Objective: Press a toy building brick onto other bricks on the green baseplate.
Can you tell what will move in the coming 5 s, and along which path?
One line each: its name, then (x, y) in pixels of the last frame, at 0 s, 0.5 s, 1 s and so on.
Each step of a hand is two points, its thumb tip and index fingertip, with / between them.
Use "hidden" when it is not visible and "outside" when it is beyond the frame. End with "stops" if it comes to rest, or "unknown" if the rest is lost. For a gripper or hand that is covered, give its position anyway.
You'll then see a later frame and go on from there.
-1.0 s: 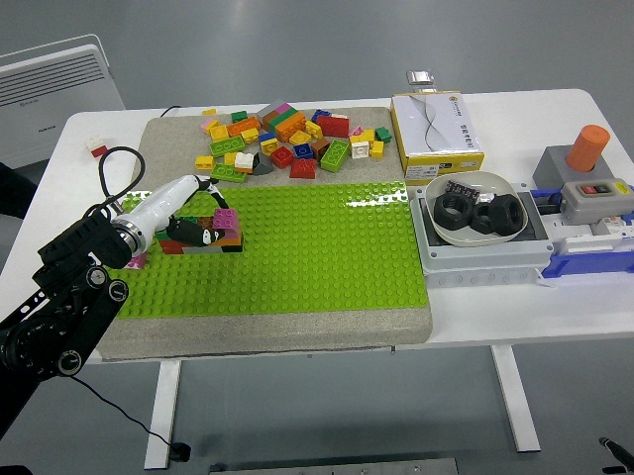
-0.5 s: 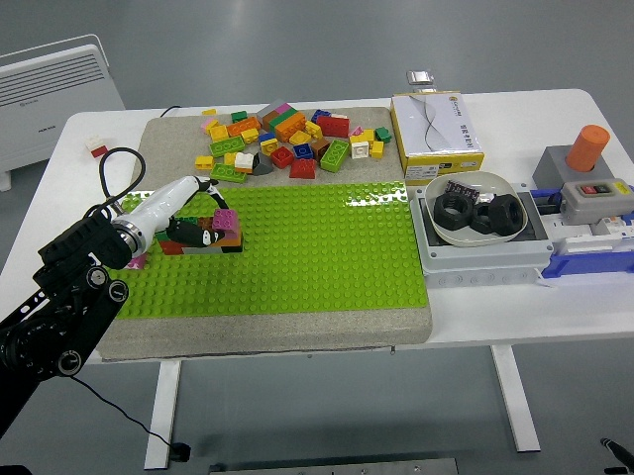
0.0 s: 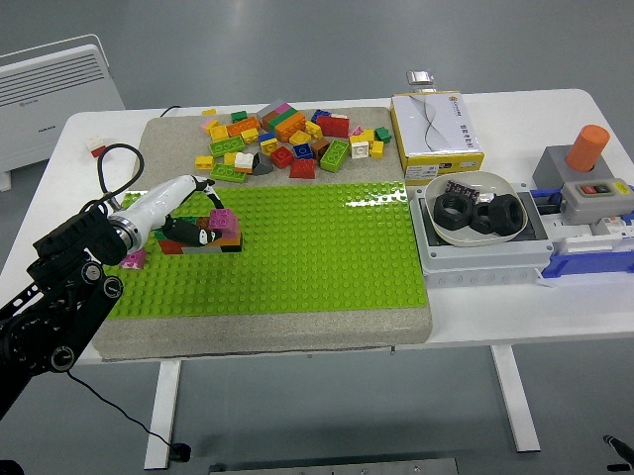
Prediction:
left robot hand: (221, 234)/(222, 208) (220, 233)/(225, 208) (220, 230)/(226, 204) (219, 229)/(226, 203) (218, 231)/(225, 205) (218, 230)/(227, 204) (219, 232)/(228, 202) (221, 247)/(228, 198) (220, 242)/(219, 191) (263, 223)/(241, 176) (262, 215)/(236, 195)

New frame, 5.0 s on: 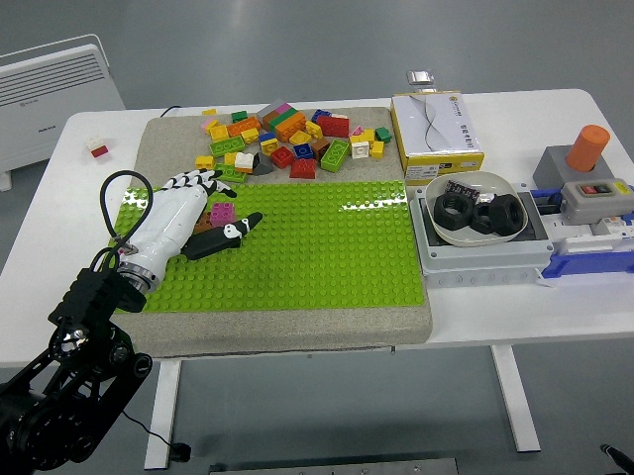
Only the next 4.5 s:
left robot hand: (262, 215)/(236, 195) (250, 222)/(223, 207) (248, 224)/(221, 209) (248, 226)/(222, 211) (247, 229)/(223, 212) (244, 226)/(219, 208) (226, 208)/(200, 191) (183, 203)/(163, 173) (116, 244)/(128, 206) (100, 248)/(115, 217)
right robot hand: (608, 473)/(601, 447) (608, 473)/(601, 447) (608, 473)/(601, 445) (609, 473)/(602, 444) (609, 473)/(603, 445) (610, 473)/(603, 446) (608, 473)/(601, 452) (598, 473)/(591, 464) (593, 473)/(586, 468) (591, 473)/(584, 461)

